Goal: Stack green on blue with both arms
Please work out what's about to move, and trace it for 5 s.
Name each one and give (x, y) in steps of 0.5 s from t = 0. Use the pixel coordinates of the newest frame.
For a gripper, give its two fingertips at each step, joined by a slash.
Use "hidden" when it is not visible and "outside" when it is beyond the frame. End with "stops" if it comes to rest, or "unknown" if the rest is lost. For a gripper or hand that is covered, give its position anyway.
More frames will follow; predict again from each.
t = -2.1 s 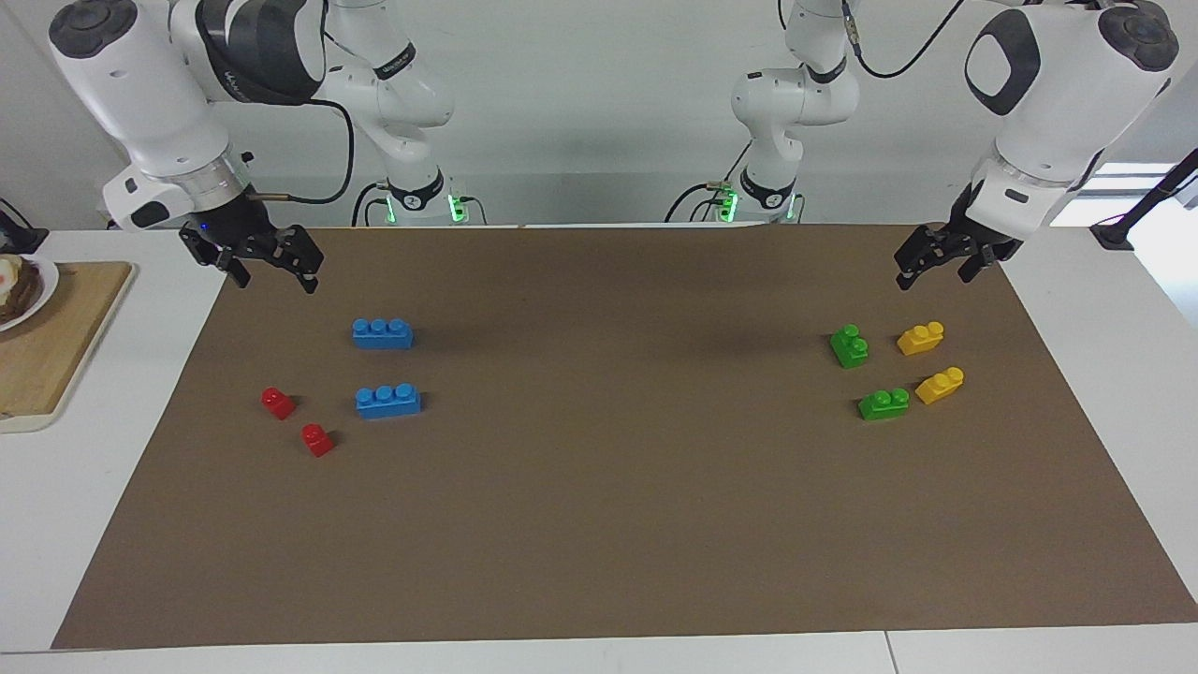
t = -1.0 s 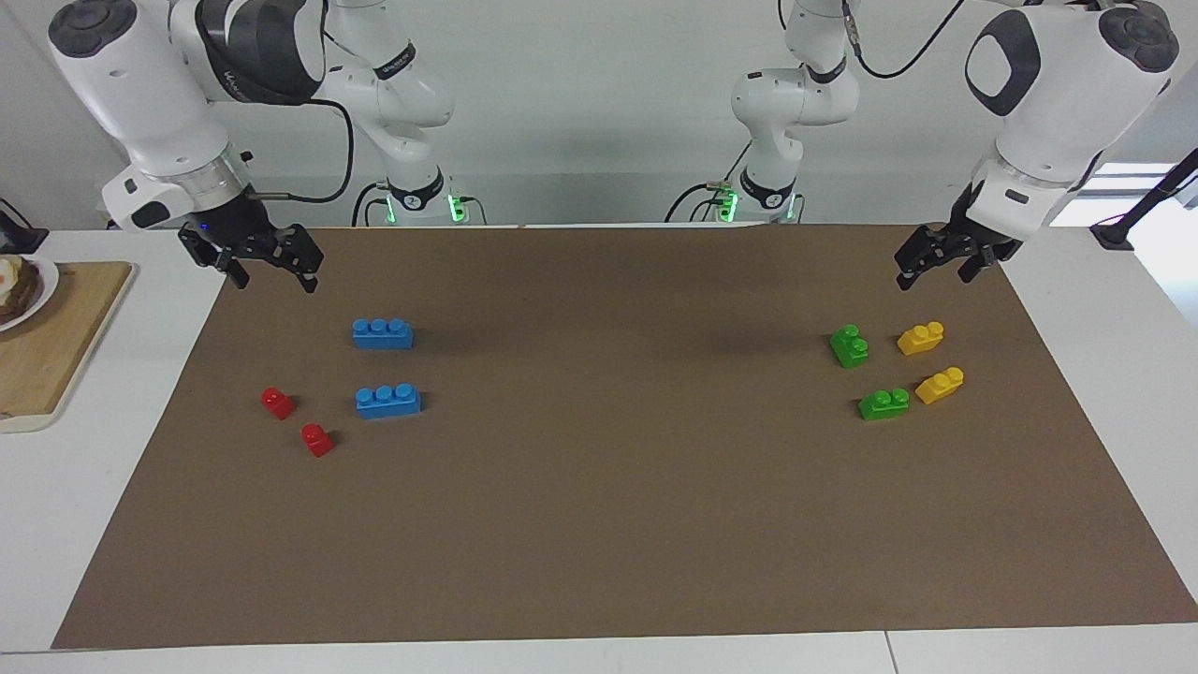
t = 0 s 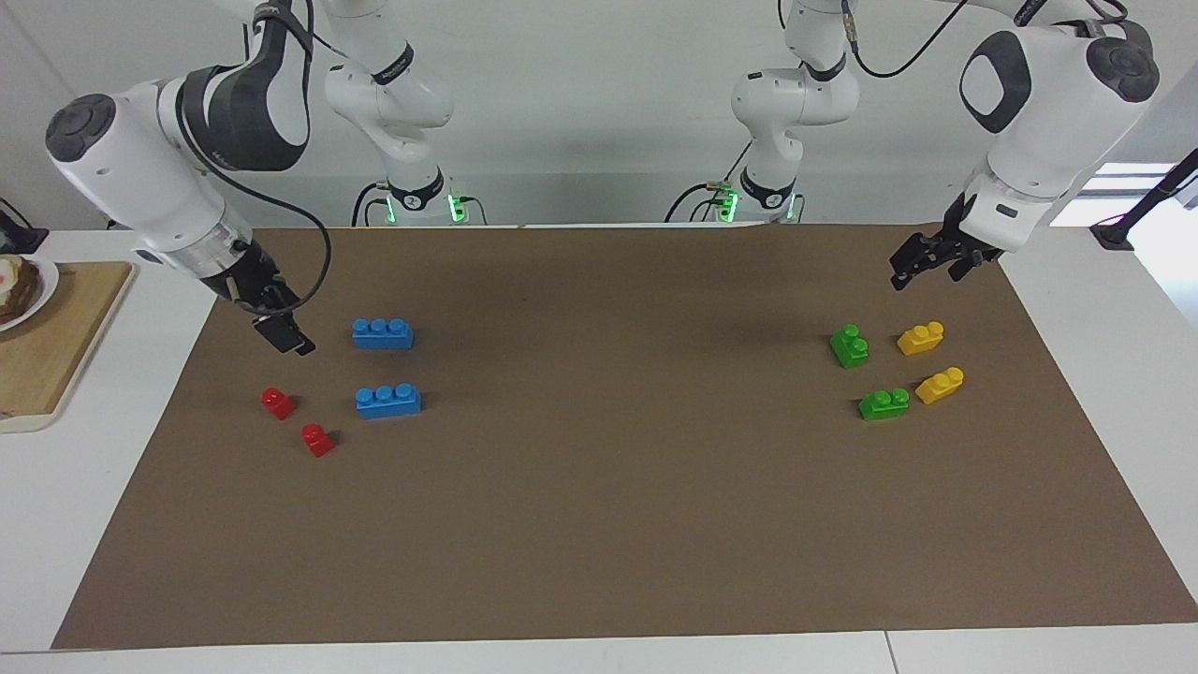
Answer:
long blue brick: (387, 401) (387, 401) (387, 401) (387, 401) (387, 401) (387, 401) (387, 401) (387, 402) (387, 405) (418, 405) (503, 383)
green brick: (850, 346) (850, 346) (850, 346) (850, 346) (850, 346) (850, 346) (850, 346) (859, 342) (877, 332) (889, 321) (884, 311)
robot's left gripper: (900, 284)/(952, 275) (884, 293)/(934, 284) (859, 310)/(905, 302) (843, 319)/(887, 310) (837, 338)/(880, 328) (833, 349)/(875, 339) (837, 350)/(859, 345) (845, 347)/(860, 343) (865, 336)/(880, 329) (879, 325)/(893, 316) (878, 318)/(889, 308)
robot's right gripper: (295, 309)/(308, 352) (313, 344)/(312, 391) (337, 361)/(329, 409) (357, 365)/(353, 412) (362, 373)/(359, 419) (365, 381)/(362, 427) (372, 387)/(369, 433) (379, 388)/(376, 433) (384, 401)/(382, 424) (401, 406)/(399, 423) (513, 371)/(512, 389)

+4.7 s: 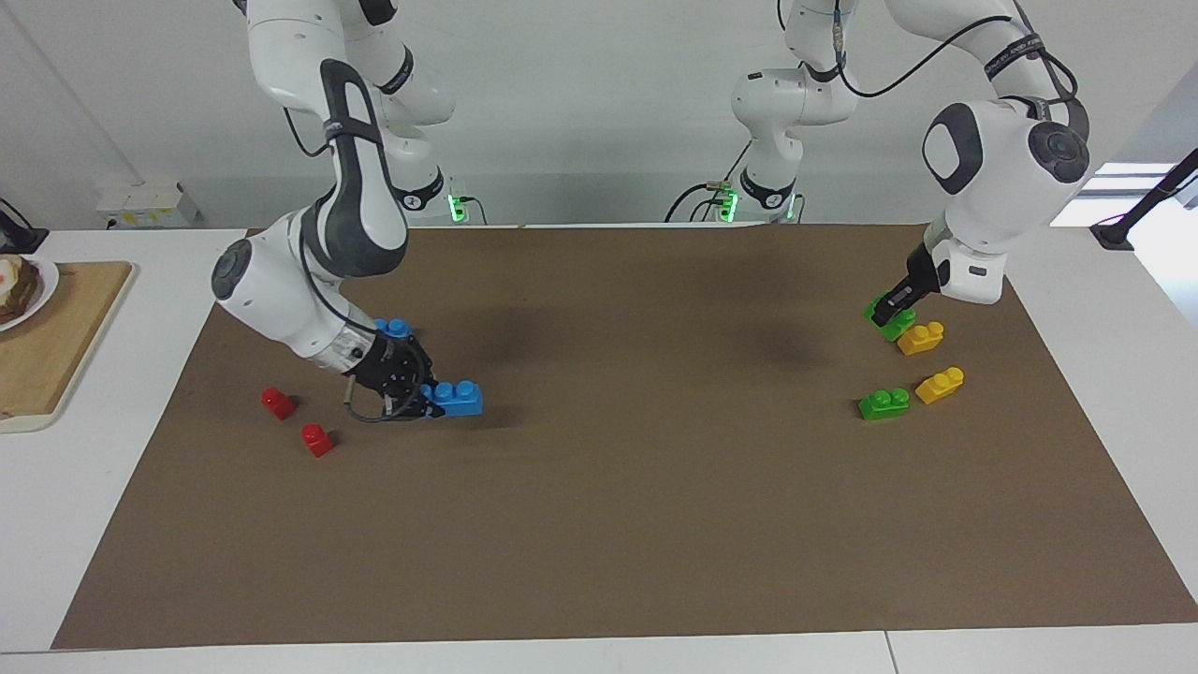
long blue brick: (451, 399) (538, 372) (625, 345) (636, 352) (638, 357) (640, 363) stops
green brick: (893, 316) (877, 307) (862, 298) (850, 303) (785, 328) (714, 342) (679, 345) (661, 348) stops
robot's left gripper: (880, 322)/(893, 312) (870, 313)/(881, 301) (852, 306)/(862, 293) (848, 314)/(852, 299) (795, 341)/(793, 324) (716, 355)/(712, 339) (672, 355)/(670, 339) (659, 358)/(659, 342) stops
robot's right gripper: (441, 397)/(438, 415) (544, 361)/(544, 379) (616, 343)/(617, 359) (627, 350)/(628, 366) (634, 355)/(635, 370) stops

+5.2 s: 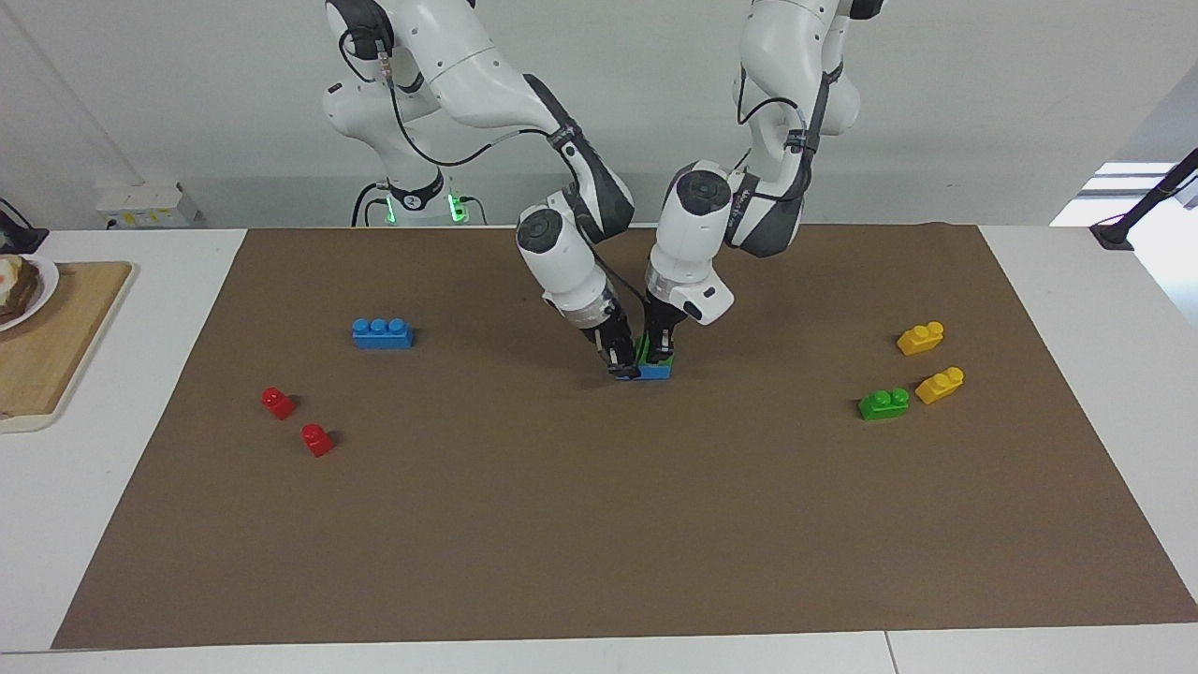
robot's left gripper: (652, 362)/(651, 347) (653, 365)/(652, 350) (679, 385)/(675, 345) (735, 379)/(729, 333) (835, 341)/(833, 294) (904, 317)/(919, 277) (884, 298)/(930, 280) (888, 291)/(942, 279) (888, 288)/(945, 278) (871, 273)/(929, 266) (869, 261)/(927, 255)
robot's right gripper: (636, 363)/(638, 377) (632, 361)/(634, 382) (622, 354)/(623, 395) (588, 349)/(585, 394) (510, 345)/(514, 390) (417, 354)/(450, 382) (333, 319)/(390, 328) (292, 300)/(355, 304) (280, 295)/(344, 300) (274, 292)/(338, 297) (265, 288)/(330, 294)

